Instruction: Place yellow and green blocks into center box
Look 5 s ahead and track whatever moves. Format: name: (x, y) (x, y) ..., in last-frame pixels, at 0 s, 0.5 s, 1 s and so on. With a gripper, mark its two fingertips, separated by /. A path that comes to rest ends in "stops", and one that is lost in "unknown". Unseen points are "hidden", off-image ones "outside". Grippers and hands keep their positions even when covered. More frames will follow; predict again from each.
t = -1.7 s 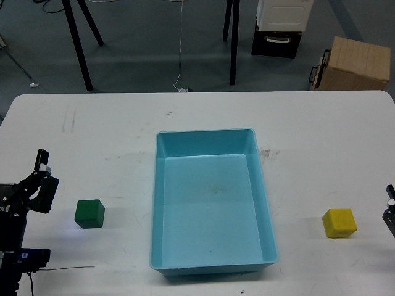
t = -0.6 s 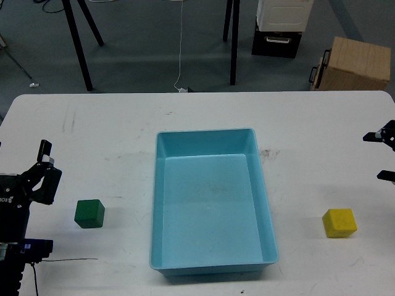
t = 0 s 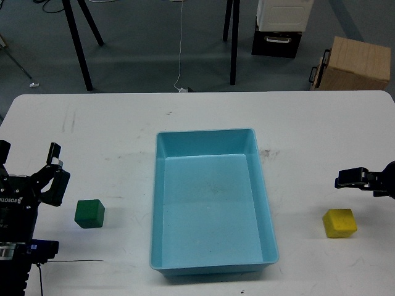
yellow block: (339, 223) (336, 223) (333, 222) (260, 199) (206, 188) (207, 198) (207, 209) (207, 212) stops
robot's left gripper: (17, 141)/(63, 145) (40, 141)/(84, 148) (40, 143)/(85, 149) (40, 145)/(85, 150) (42, 147)/(85, 152) (44, 147)/(88, 152) (46, 142)/(89, 149) (60, 143)/(102, 151) (57, 144)/(99, 151) (33, 130)/(78, 136) outside
robot's right gripper: (329, 190)/(364, 197) (318, 214)/(343, 216) (330, 214)/(330, 214) (237, 144)/(237, 144) (191, 199)/(213, 194) (180, 171)/(213, 168) (264, 27)/(273, 69) (376, 49)/(344, 84) (371, 145)/(332, 167) (376, 163)/(335, 180) outside/(355, 183)

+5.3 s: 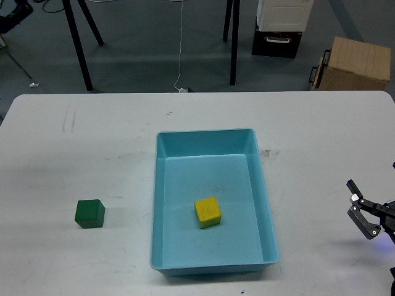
green block: (90, 213) (90, 213) (90, 213) (90, 213) (90, 213) (80, 211) (126, 116) (223, 178) (224, 194) (228, 205) (242, 213)
robot's left gripper: outside (188, 33)/(156, 61) (117, 163)/(81, 160) (102, 194)/(69, 197) (101, 206)/(68, 209) (81, 214)/(81, 214) (124, 122)/(124, 122) (225, 181)/(225, 181) (227, 212)/(213, 202) (231, 207)/(201, 187) (245, 79)/(211, 90)
robot's right gripper: outside/(352, 181) (392, 161)/(348, 179) (382, 169)/(341, 187) (372, 171)/(332, 190) (373, 174)/(333, 193) (374, 174)/(334, 193) (375, 174)/(335, 193) (379, 176)/(338, 194) (379, 178)/(338, 195) (379, 178)/(339, 196) (379, 171)/(339, 189)

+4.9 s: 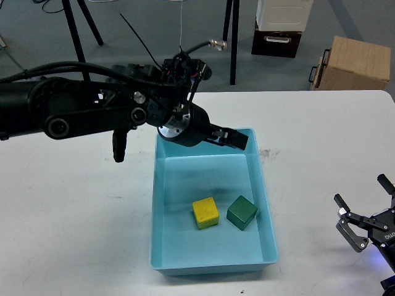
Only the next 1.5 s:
robot's left gripper: (244, 120)/(209, 118) outside outside/(33, 98) (26, 173)/(71, 180)
robot's right gripper: (379, 175)/(339, 193) (388, 160)/(346, 177) (393, 165)/(350, 179) (381, 185)/(339, 199)

